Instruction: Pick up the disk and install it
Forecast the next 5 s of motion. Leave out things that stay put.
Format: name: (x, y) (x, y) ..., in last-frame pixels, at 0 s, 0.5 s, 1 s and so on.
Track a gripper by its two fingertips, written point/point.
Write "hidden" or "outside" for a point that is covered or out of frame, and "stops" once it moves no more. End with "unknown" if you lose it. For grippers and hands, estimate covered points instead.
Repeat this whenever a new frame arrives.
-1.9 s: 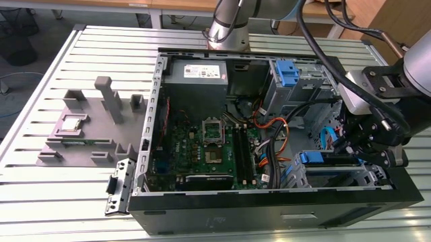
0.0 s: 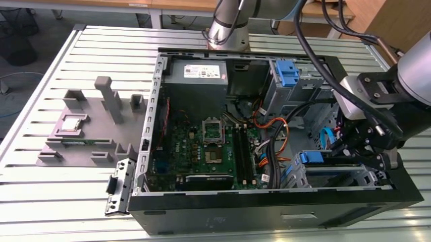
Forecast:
gripper: (338, 151)/(340, 154) (338, 151)/(339, 155) (338, 152)/(339, 155) (337, 152)/(339, 155) (337, 152)/(339, 155) (337, 152)/(339, 155) (337, 151)/(339, 157) (337, 150)/(340, 157) (340, 147)/(343, 154) (342, 146)/(346, 154) (348, 145)/(351, 153)

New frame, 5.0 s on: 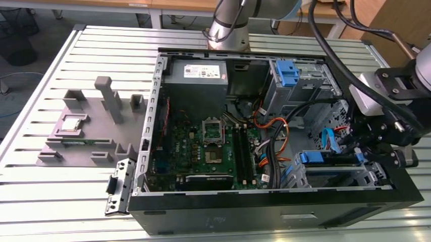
gripper: (348, 145)/(351, 153) (349, 144)/(353, 151) (350, 144)/(353, 151) (347, 144)/(350, 151) (345, 144)/(348, 151) (345, 144)/(348, 151) (345, 144)/(348, 151) (347, 140)/(351, 148) (348, 139)/(351, 146) (345, 134)/(349, 141) (343, 128)/(346, 135)

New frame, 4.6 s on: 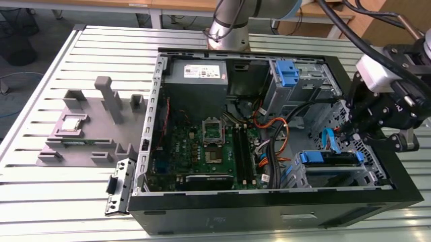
gripper: (344, 132)/(348, 139) (343, 127)/(347, 135) (347, 125)/(350, 132) (350, 124)/(354, 131) (350, 124)/(354, 132) (349, 120)/(356, 136) (352, 119)/(361, 136) (358, 119)/(366, 135) (359, 119)/(368, 136) (360, 123)/(369, 139) (360, 123)/(369, 139)

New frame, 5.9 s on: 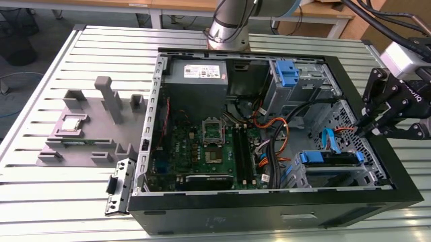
gripper: (362, 126)/(367, 137) (362, 127)/(367, 136) (362, 127)/(367, 136) (363, 129)/(366, 134) (361, 129)/(364, 134) (357, 129)/(360, 134) (355, 130)/(358, 135) stops

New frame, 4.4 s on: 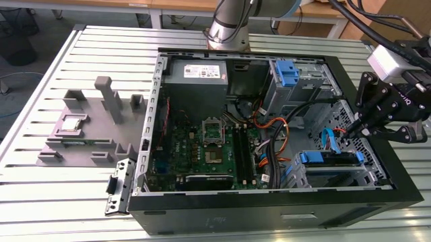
gripper: (355, 133)/(357, 136) (355, 133)/(357, 136) (355, 134)/(356, 137) (355, 136)/(356, 139) (356, 137)/(358, 140) (357, 137)/(358, 140) (357, 137)/(358, 140) (356, 138)/(357, 141) (354, 140)/(356, 143) (355, 142)/(357, 145) (353, 144)/(354, 147)

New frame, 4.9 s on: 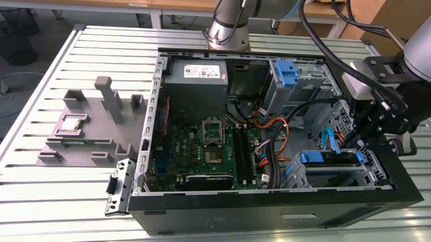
gripper: (353, 143)/(354, 146) (352, 146)/(354, 149) (352, 147)/(354, 150) (352, 148)/(354, 151) stops

